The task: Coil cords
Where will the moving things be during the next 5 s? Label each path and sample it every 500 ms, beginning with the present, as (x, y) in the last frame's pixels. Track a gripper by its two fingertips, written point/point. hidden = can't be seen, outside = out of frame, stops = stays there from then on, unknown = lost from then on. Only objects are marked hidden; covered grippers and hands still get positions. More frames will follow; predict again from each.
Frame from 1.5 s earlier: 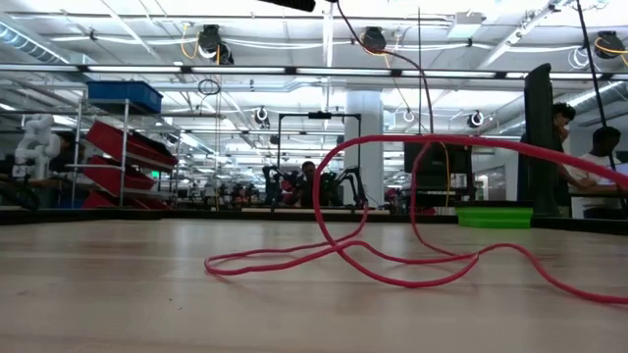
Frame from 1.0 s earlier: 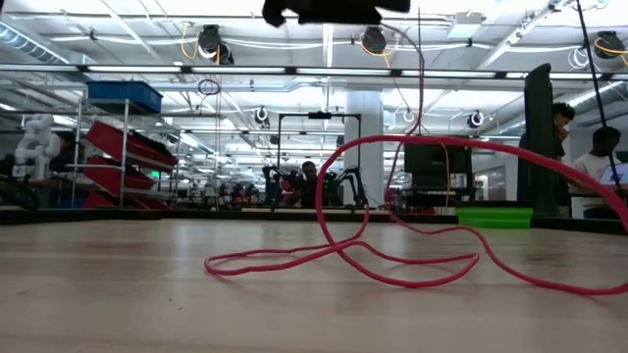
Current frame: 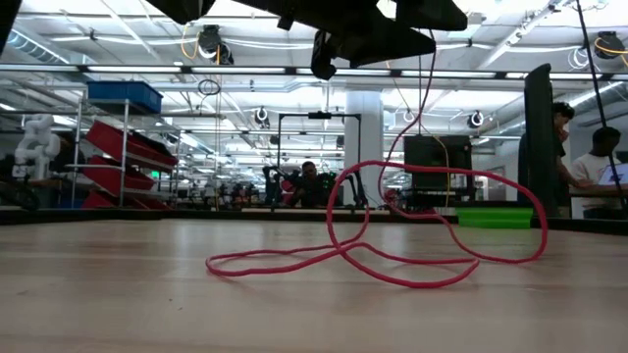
red cord: (404, 218) (403, 220) (401, 222) (400, 224) (400, 224) (400, 224) (400, 224) (400, 224) (394, 226) (392, 222) (379, 211)
robot's left gripper: (436, 44)/(466, 22) (434, 53)/(455, 41) (409, 67)/(430, 61) (424, 124)/(445, 119) (416, 91)/(438, 88) (419, 88)/(440, 83) (423, 86)/(445, 81) (439, 83)/(446, 81) (459, 58)/(460, 57) outside outside

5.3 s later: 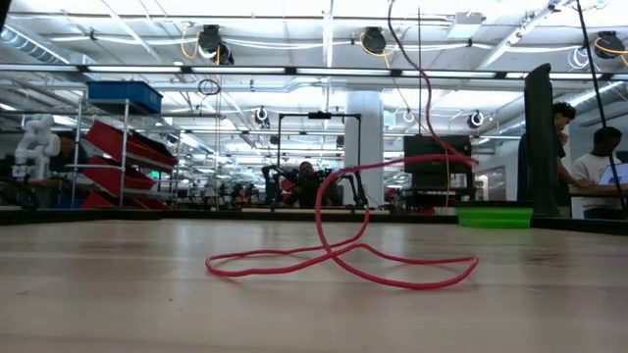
red cord: (365, 204) (347, 207) (331, 209) (340, 209) (341, 208) (333, 207) (331, 218) (324, 223) (353, 239) stops

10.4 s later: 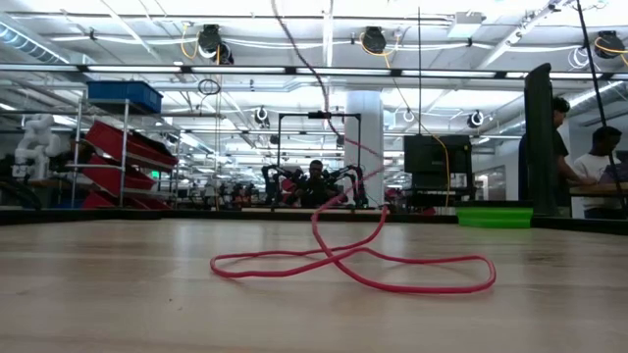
red cord: (347, 226) (332, 216) (320, 220) (326, 222) (323, 219) (334, 223) (376, 223) (401, 195) (422, 157) (443, 119) (459, 69)
robot's right gripper: outside outside (177, 34)/(194, 52) (175, 47)/(191, 60) (195, 28)/(203, 40) (229, 58)/(229, 58) outside/(402, 0) outside outside outside outside

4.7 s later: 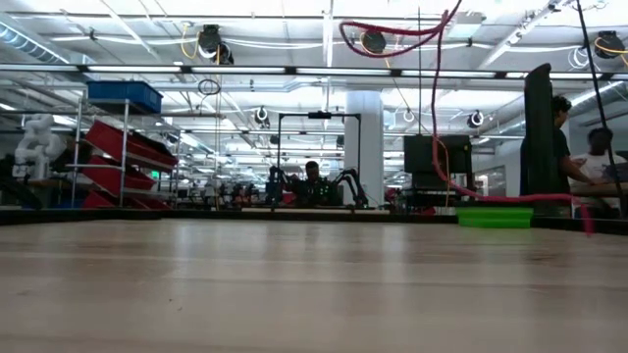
red cord: (451, 104) hidden (491, 75) (454, 66) (404, 56) (334, 92) (308, 131) (314, 158) (275, 177) (260, 191) (253, 198)

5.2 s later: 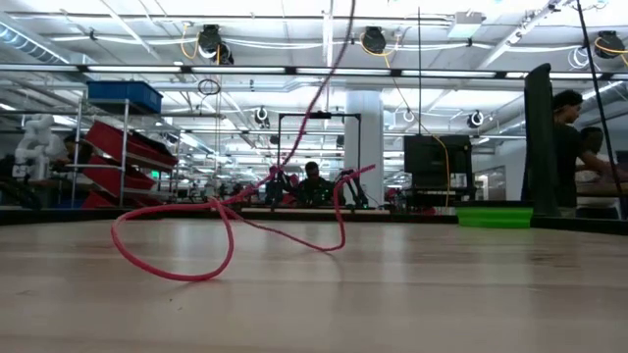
red cord: (253, 200) (271, 190) (322, 180) (394, 169) (466, 159) (404, 151) (308, 143) (238, 141) (269, 158) (301, 176) (326, 190)

